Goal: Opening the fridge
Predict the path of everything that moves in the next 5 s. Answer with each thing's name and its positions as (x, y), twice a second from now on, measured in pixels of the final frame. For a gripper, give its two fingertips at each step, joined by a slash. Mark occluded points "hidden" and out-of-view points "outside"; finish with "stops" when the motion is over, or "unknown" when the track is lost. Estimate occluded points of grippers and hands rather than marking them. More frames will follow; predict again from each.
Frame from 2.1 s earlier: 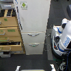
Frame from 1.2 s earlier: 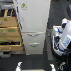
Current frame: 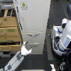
left gripper: (27, 41)/(32, 48) (26, 35)/(30, 40) (24, 28)/(29, 32) (21, 23)/(27, 25) (17, 20)/(24, 22) (17, 20)/(23, 21) (18, 20)/(23, 21) (19, 22)/(23, 22) (19, 22)/(23, 22) (20, 23)/(22, 22) (20, 23)/(21, 23)

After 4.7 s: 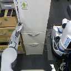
white fridge door: (33, 15) (33, 15) (32, 16) (32, 18) (31, 20) (32, 22) (34, 24) (36, 26) (38, 27) (47, 27) (59, 26)
left gripper: (20, 23)/(22, 23) (20, 23)/(21, 23) (20, 26)/(21, 26) (20, 29)/(21, 29) (11, 38)/(12, 40) outside (6, 42)/(9, 46) (13, 38)/(17, 42) (24, 32)/(29, 36) (39, 26)/(45, 32) (55, 26)/(60, 34)

